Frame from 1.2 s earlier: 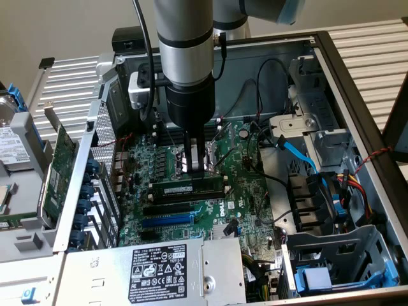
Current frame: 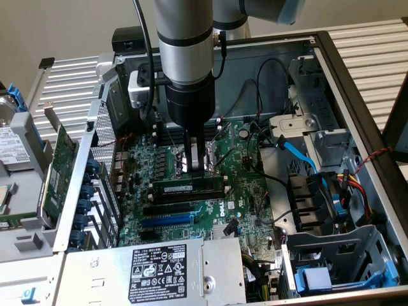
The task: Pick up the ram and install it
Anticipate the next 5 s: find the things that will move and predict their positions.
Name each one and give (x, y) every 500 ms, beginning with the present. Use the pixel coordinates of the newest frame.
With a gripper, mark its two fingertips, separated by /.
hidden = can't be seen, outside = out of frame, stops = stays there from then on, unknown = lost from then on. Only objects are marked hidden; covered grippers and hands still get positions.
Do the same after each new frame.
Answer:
black robot gripper: (198, 184)/(198, 181) (198, 184)/(198, 181) (198, 184)/(198, 181) (198, 184)/(198, 181) (198, 186)/(197, 178) (198, 187)/(197, 175) (197, 186)/(196, 174) (195, 186)/(194, 174) (190, 186)/(190, 174) (188, 186)/(187, 174) (186, 185)/(186, 173)

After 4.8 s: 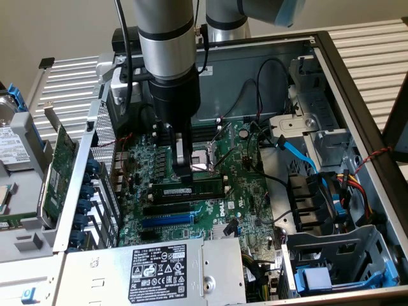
green RAM stick: (187, 189) (187, 189) (187, 189) (187, 189) (187, 189) (187, 189) (187, 189) (187, 189) (187, 187) (187, 184) (187, 180)
black robot gripper: (187, 185)/(186, 173) (186, 185)/(185, 173) (186, 186)/(185, 174) (186, 187)/(185, 175) (186, 188)/(185, 176) (186, 189)/(185, 178) (186, 189)/(185, 179) (186, 188)/(186, 183) (186, 185)/(186, 182) (186, 182)/(186, 180) (186, 179)/(186, 176)

